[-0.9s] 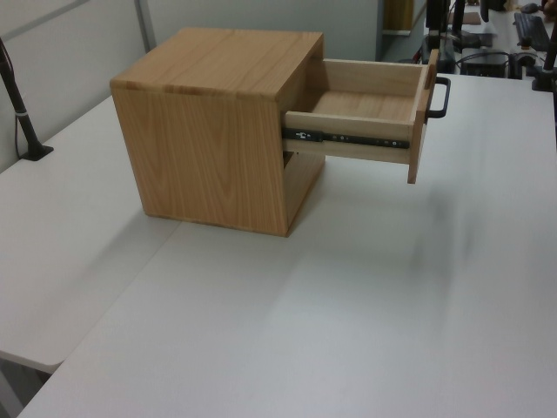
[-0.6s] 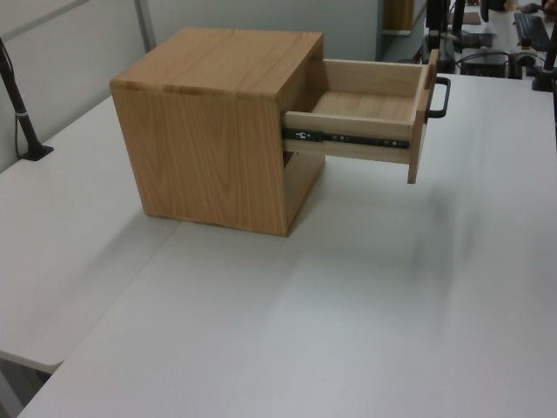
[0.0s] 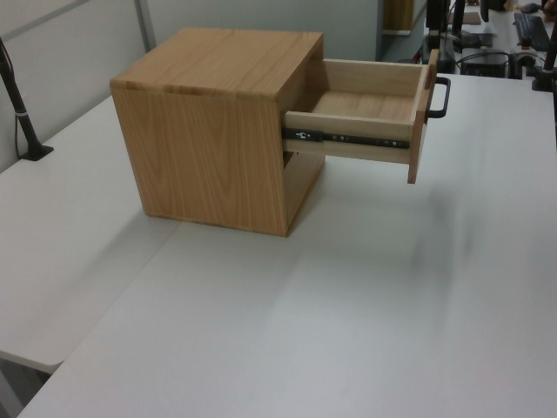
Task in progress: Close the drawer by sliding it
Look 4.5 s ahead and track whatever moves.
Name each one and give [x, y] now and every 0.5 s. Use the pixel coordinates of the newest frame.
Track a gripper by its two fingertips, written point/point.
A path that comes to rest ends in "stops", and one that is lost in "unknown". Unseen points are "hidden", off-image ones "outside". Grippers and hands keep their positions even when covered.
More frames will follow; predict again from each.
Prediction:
wooden drawer with black handle: [364, 113] [364, 113] [364, 113] [363, 113] [349, 112] [317, 109] [277, 106] [251, 104] stops
gripper: [440, 33]/[433, 48] [440, 34]/[434, 48] [463, 40]/[461, 50] [481, 85]/[482, 87] [450, 110]/[450, 110] [403, 106]/[403, 106] [345, 105]/[345, 105] [316, 105]/[316, 105] [325, 104]/[325, 104] [407, 69]/[404, 74]

